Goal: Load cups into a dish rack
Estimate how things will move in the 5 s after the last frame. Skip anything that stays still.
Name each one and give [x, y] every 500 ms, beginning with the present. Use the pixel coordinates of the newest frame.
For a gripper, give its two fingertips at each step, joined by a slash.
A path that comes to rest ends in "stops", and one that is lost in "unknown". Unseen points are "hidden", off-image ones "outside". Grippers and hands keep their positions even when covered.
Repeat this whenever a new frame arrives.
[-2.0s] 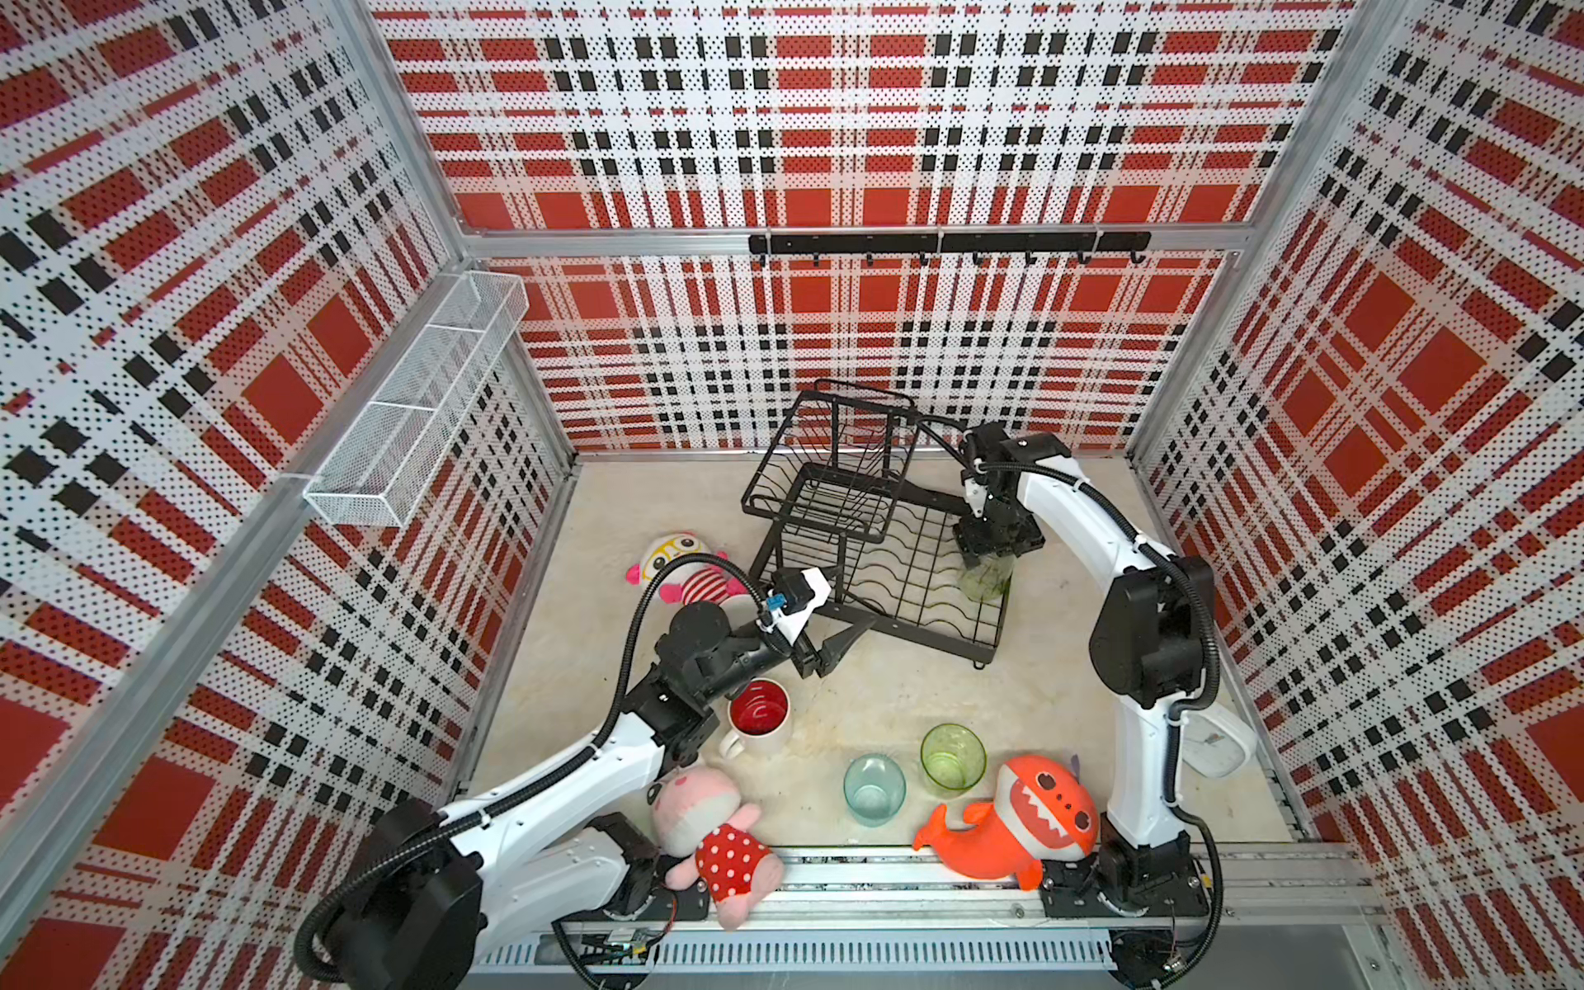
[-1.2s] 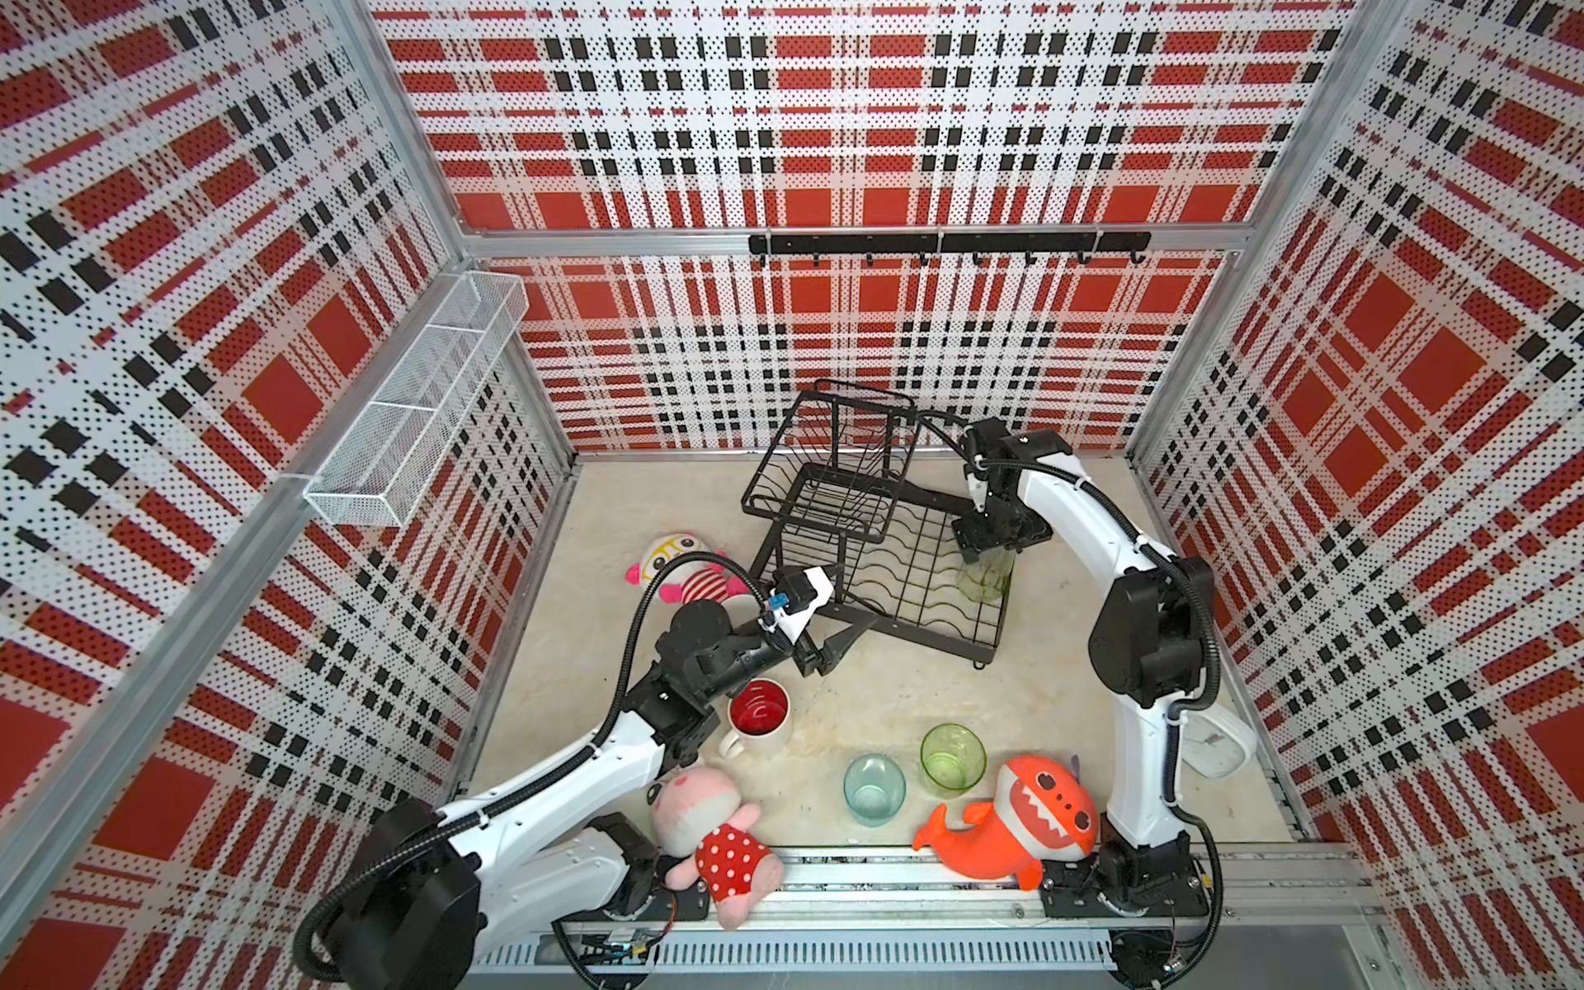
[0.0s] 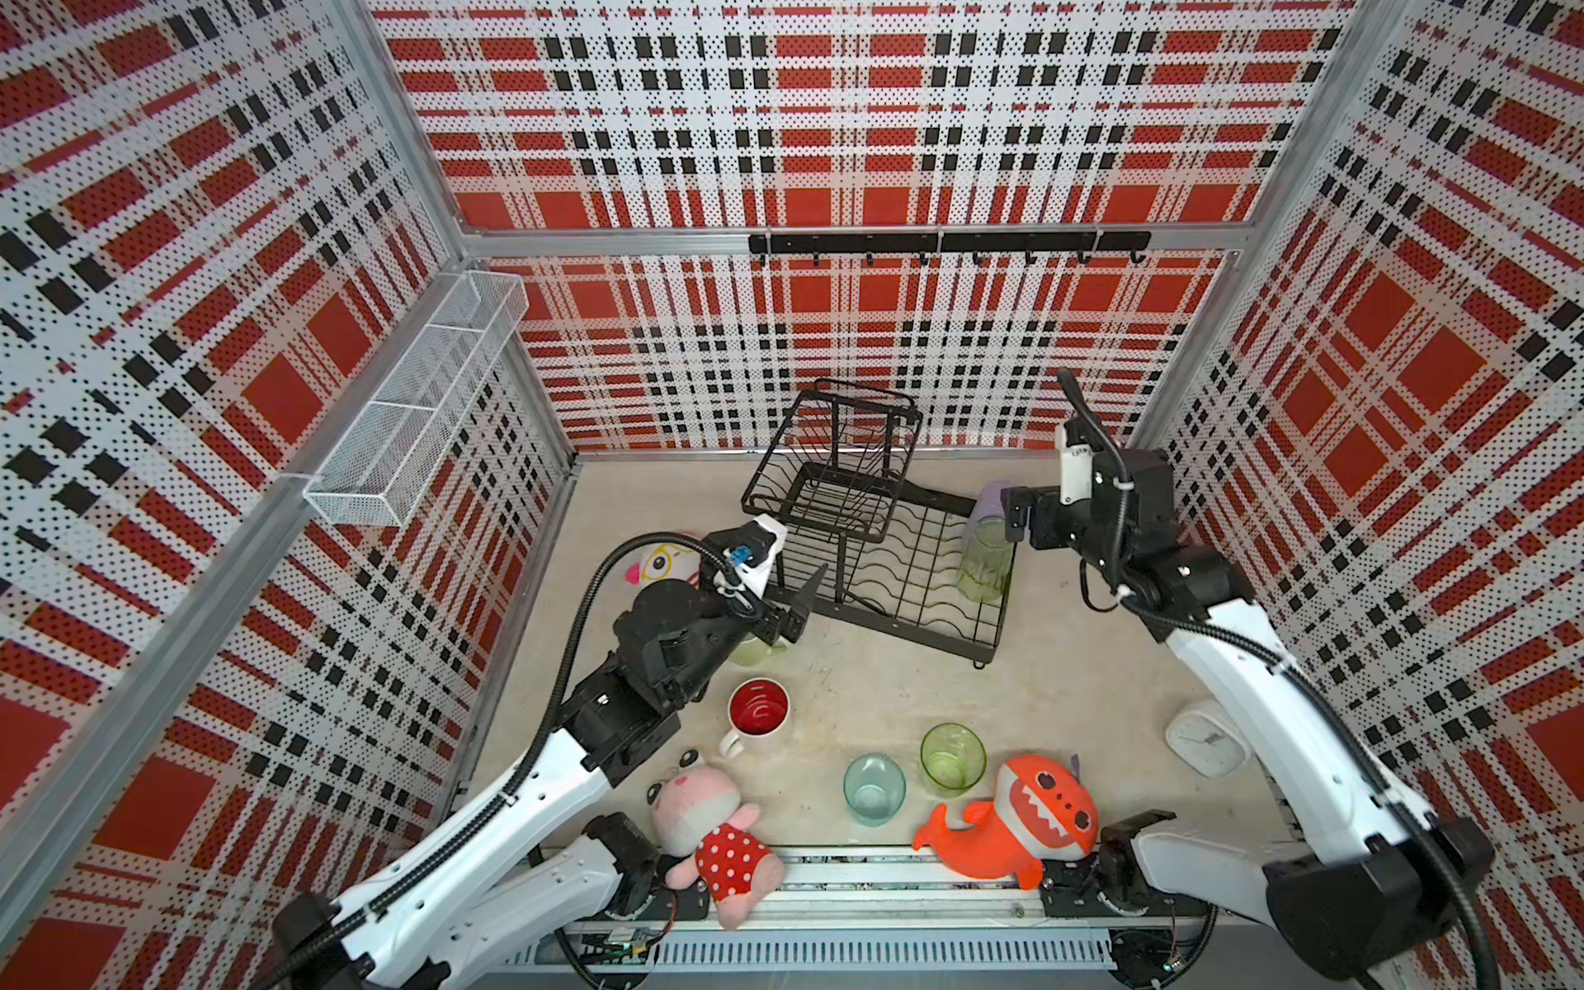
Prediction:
light green mug: [747, 634] [747, 634] [747, 634] [747, 634] [747, 634] [746, 633] [742, 631] [728, 629] [728, 625] [740, 591] [788, 611]
robot's left gripper: [760, 525]/[822, 566] [690, 534]/[760, 550] [660, 572]/[726, 565] [669, 602]/[728, 584] [691, 627]/[741, 612] [698, 635]/[739, 624] [695, 633]/[715, 626] [702, 637]/[708, 634] [704, 636]/[709, 634] [704, 583]/[708, 582] [746, 595]/[750, 597]
robot's right gripper: [1006, 494]/[1077, 489] [986, 529]/[1049, 509] [962, 563]/[1017, 537] [962, 564]/[1018, 539] [975, 566]/[1035, 542] [986, 568]/[1050, 545] [990, 568]/[1054, 544] [989, 568]/[1053, 545] [988, 568]/[1052, 545] [992, 532]/[1057, 522] [976, 513]/[1029, 502]

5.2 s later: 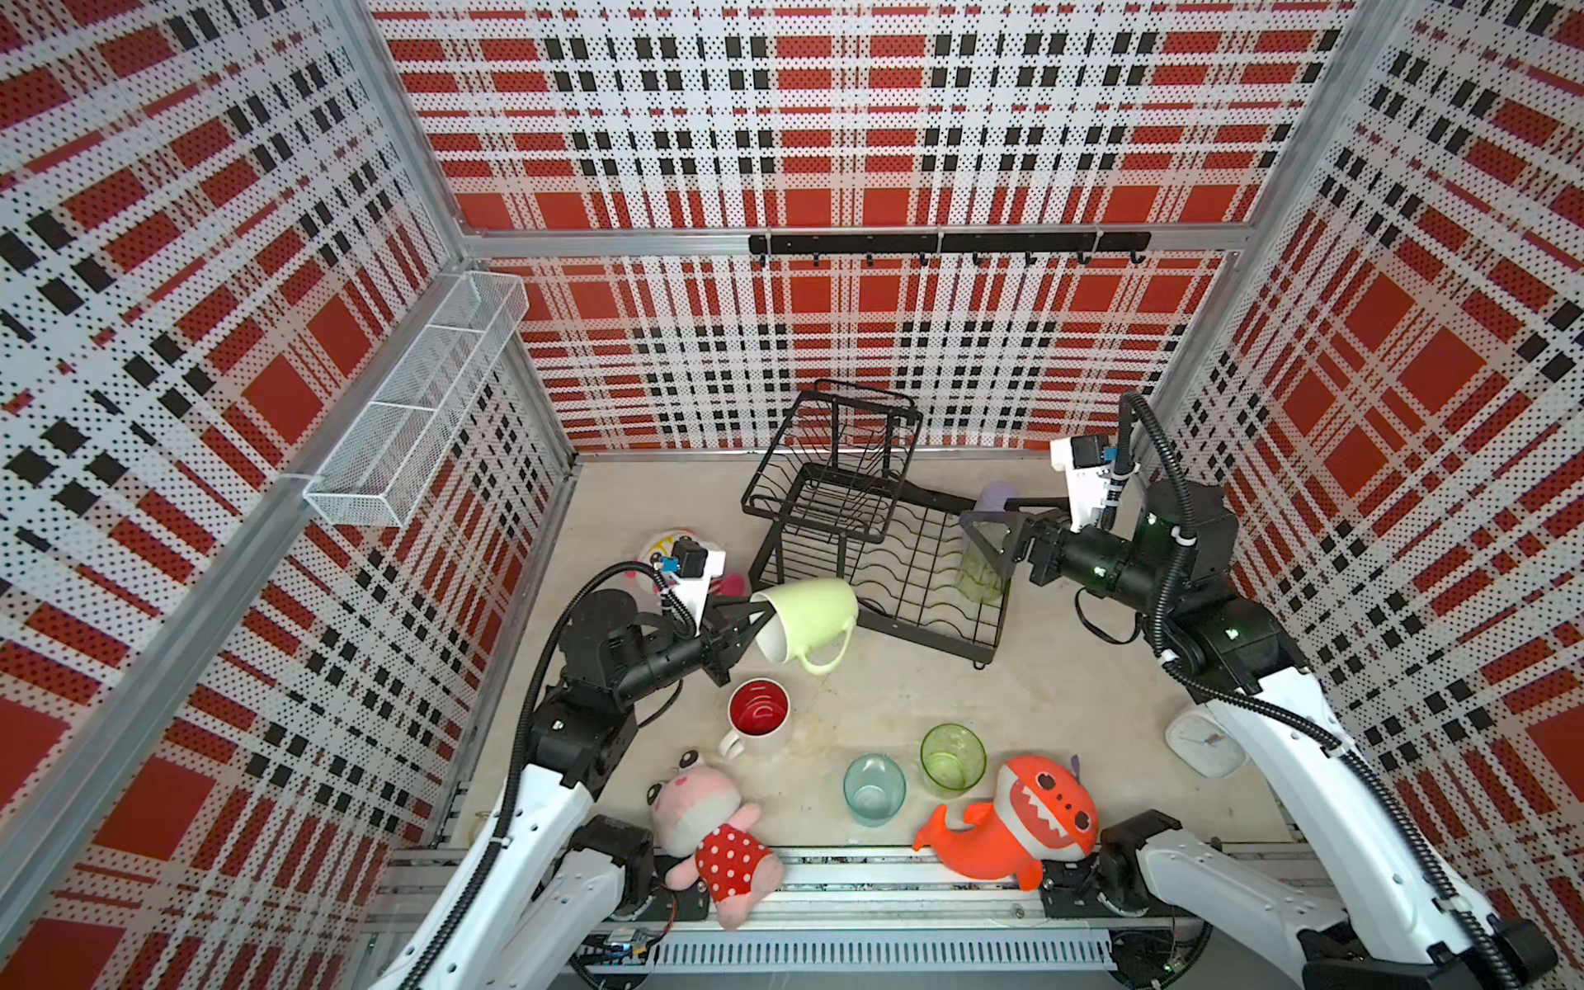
light green mug: [807, 619] [892, 653] [930, 640] [933, 617] [932, 613] stops
robot's left gripper: [772, 603]/[776, 606] [857, 623]/[860, 629] [890, 601]/[894, 607] [892, 580]/[896, 586] [898, 584]/[902, 590] [895, 581]/[898, 587] [887, 570]/[899, 588] [877, 561]/[897, 586] [887, 582]/[889, 585] stops
robot's right gripper: [962, 518]/[1004, 506] [938, 545]/[953, 541] [935, 567]/[947, 578] [937, 585]/[937, 597] [924, 595]/[924, 606] [920, 593]/[919, 604] [916, 594]/[917, 606] [912, 594]/[916, 607] [912, 581]/[920, 597] [913, 590]/[916, 604] [914, 598]/[916, 609]

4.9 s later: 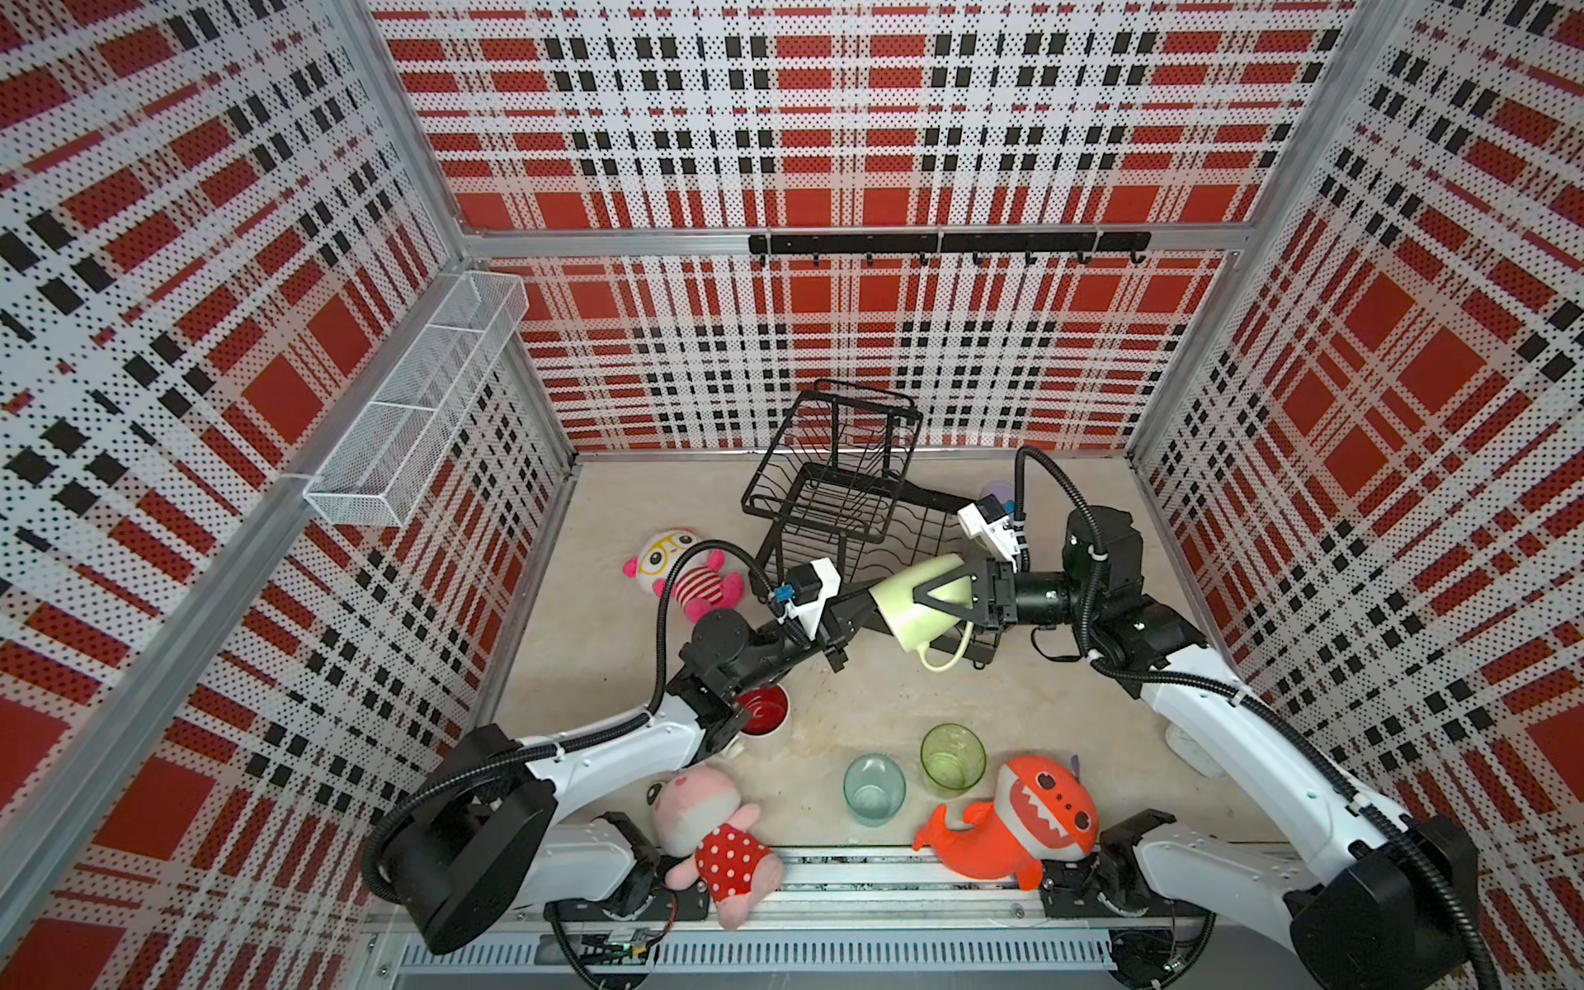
light green mug: [923, 606] [927, 610] [932, 609] [960, 596] [966, 603] [946, 571] [940, 530] stops
robot's left gripper: [885, 583]/[887, 586] [890, 584]/[892, 587] [862, 551]/[900, 596] [846, 561]/[892, 612] [834, 560]/[883, 610] [822, 555]/[874, 602] [815, 560]/[868, 606] stops
robot's right gripper: [914, 597]/[916, 608] [912, 600]/[916, 610] [910, 602]/[916, 617] [948, 577]/[960, 596] [945, 591]/[981, 602] [918, 559]/[967, 559] [913, 509]/[965, 510] [929, 489]/[979, 491] [925, 482]/[974, 486] [923, 499]/[970, 502] [920, 504]/[967, 508]

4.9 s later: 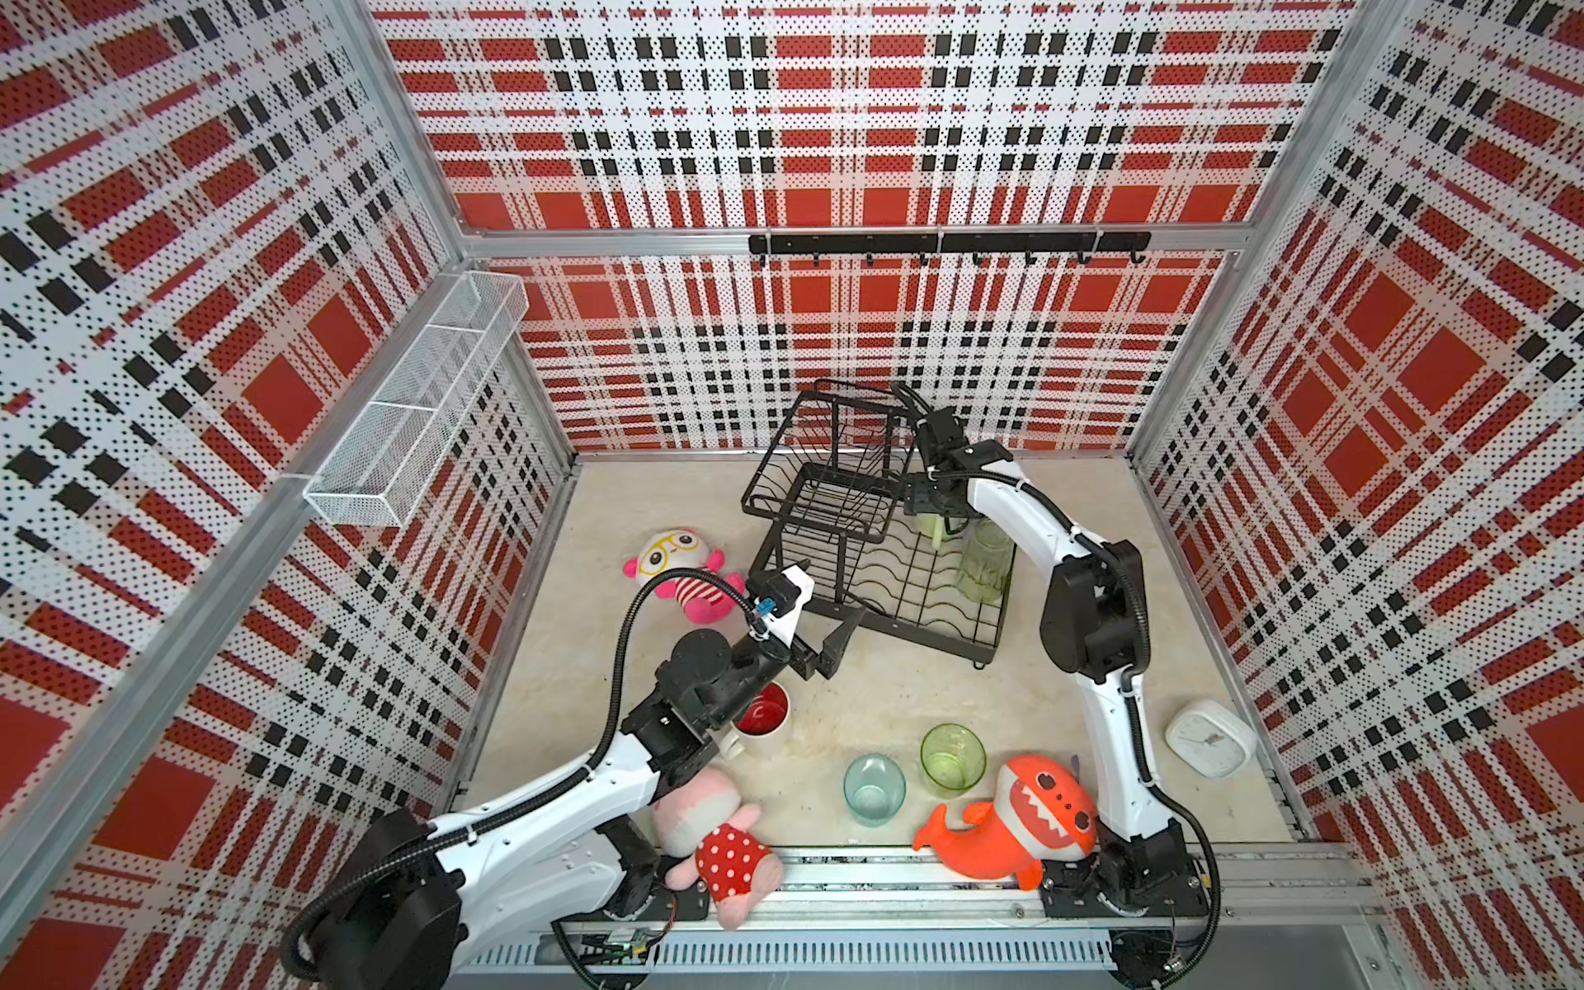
robot's left gripper: [809, 563]/[862, 608] [809, 563]/[861, 608] [809, 564]/[862, 610] [809, 565]/[862, 611] [809, 564]/[862, 611] [798, 559]/[854, 605] [764, 549]/[828, 587] [676, 567]/[743, 571] [698, 638]/[746, 623] [736, 668]/[775, 660] [730, 686]/[763, 680]
robot's right gripper: [920, 500]/[967, 503] [921, 507]/[967, 511] [920, 507]/[968, 511] [915, 500]/[965, 506] [921, 479]/[973, 486] [942, 461]/[997, 471] [973, 465]/[1040, 477] [974, 509]/[1041, 505] [959, 549]/[1019, 530] stops

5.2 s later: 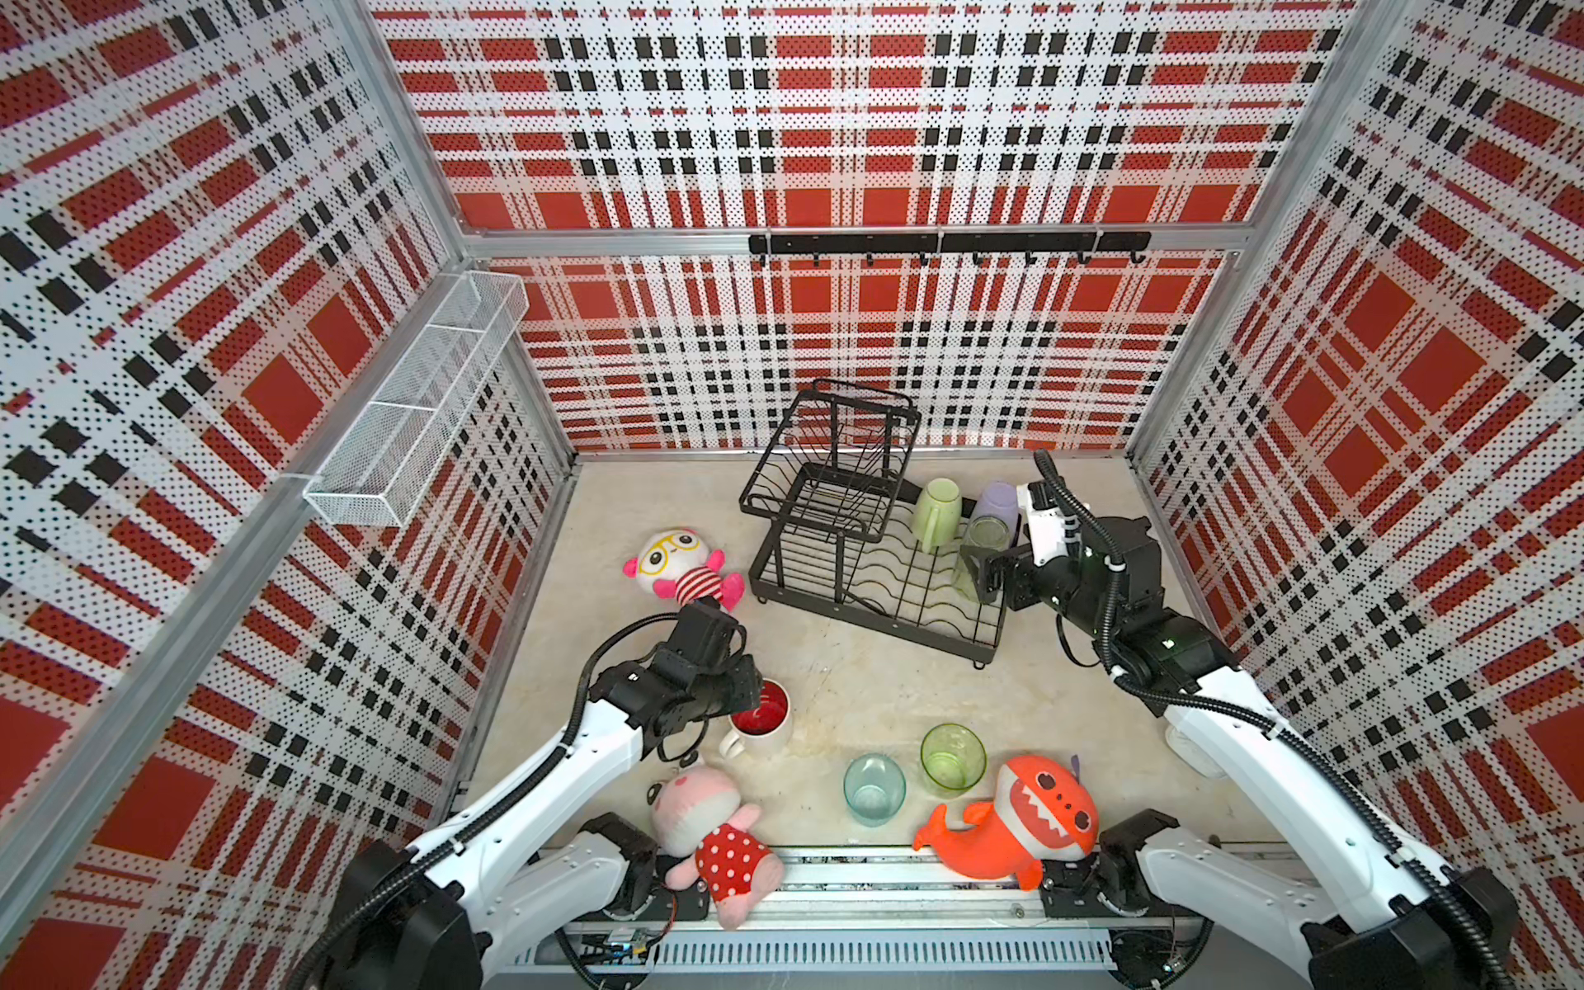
white mug with red interior: [757, 715] [759, 715] [768, 711] [778, 707] [792, 672] [826, 639] [861, 648] [883, 662] stops
robot's left gripper: [731, 689]/[762, 682] [735, 694]/[759, 689] [744, 705]/[762, 702] [752, 709]/[758, 708] [766, 674]/[771, 674] [803, 616]/[807, 618] [851, 636]/[854, 640] [868, 643]/[870, 648] stops
robot's right gripper: [962, 550]/[1023, 530] [960, 546]/[1020, 526] [961, 544]/[1022, 523] [964, 543]/[1026, 522] [959, 545]/[1019, 524] [925, 594]/[957, 547] [908, 686]/[900, 610] [888, 710]/[873, 630] stops

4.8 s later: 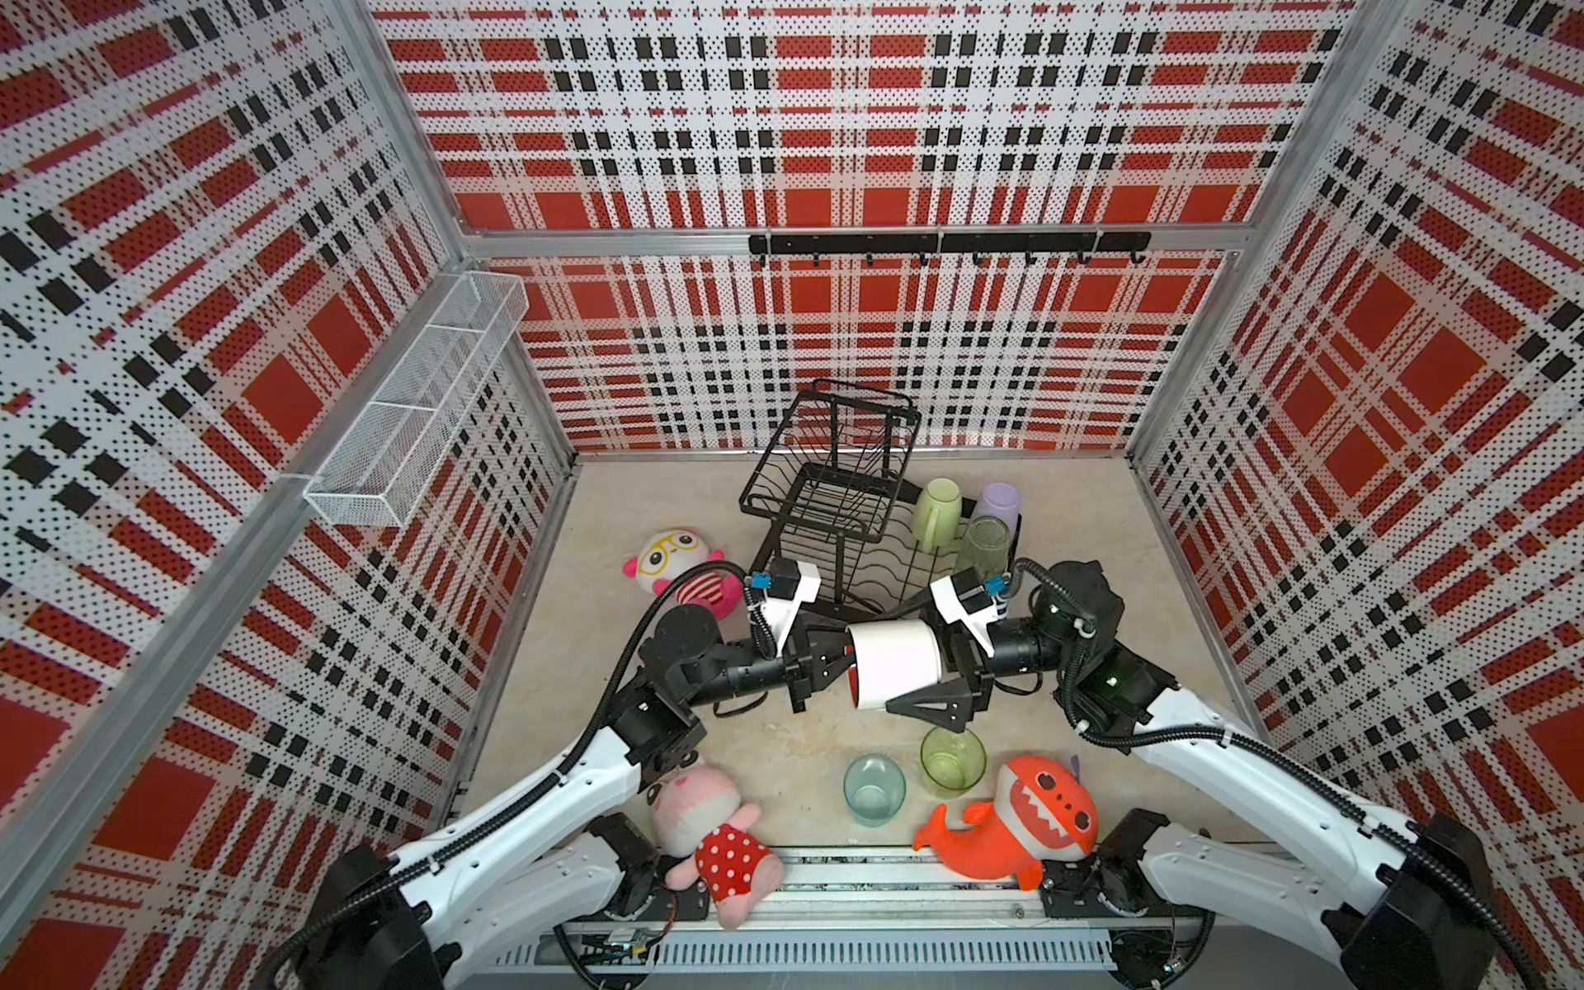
white mug with red interior: [894, 661] [894, 653] [894, 658] [936, 634] [952, 614] [956, 598] [961, 592] [968, 602] stops
robot's left gripper: [876, 638]/[878, 643] [875, 632]/[877, 637] [870, 622]/[884, 653] [844, 614]/[862, 645] [840, 612]/[859, 642] [823, 601]/[852, 643] [729, 581]/[782, 595] [694, 584]/[751, 584] stops
robot's right gripper: [887, 706]/[871, 630] [887, 696]/[874, 627] [888, 694]/[881, 629] [927, 659]/[937, 605] [943, 632]/[974, 591] [946, 619]/[980, 576] [945, 611]/[978, 569] [947, 620]/[979, 579] stops

